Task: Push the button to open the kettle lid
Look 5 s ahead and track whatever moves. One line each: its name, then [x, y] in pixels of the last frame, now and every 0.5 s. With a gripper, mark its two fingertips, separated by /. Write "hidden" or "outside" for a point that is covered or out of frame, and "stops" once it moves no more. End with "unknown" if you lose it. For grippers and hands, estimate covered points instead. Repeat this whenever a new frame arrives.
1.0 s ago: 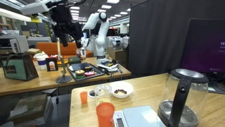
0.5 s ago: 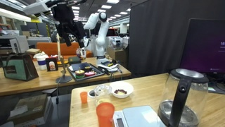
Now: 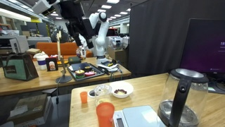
black two-finger gripper: [79, 46]/[91, 48] [87, 47]/[99, 50] [95, 48]/[107, 52] [96, 49]/[108, 52] [97, 49]/[109, 53] [105, 54]/[119, 58] [128, 64]/[150, 65] [134, 67]/[158, 66] [144, 70]/[167, 73] [161, 79]/[172, 81] [174, 81]/[178, 82]

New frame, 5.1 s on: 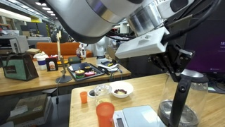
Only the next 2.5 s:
black two-finger gripper: [175, 81]/[179, 82] [181, 89]/[183, 89] [181, 90]/[183, 90] stops

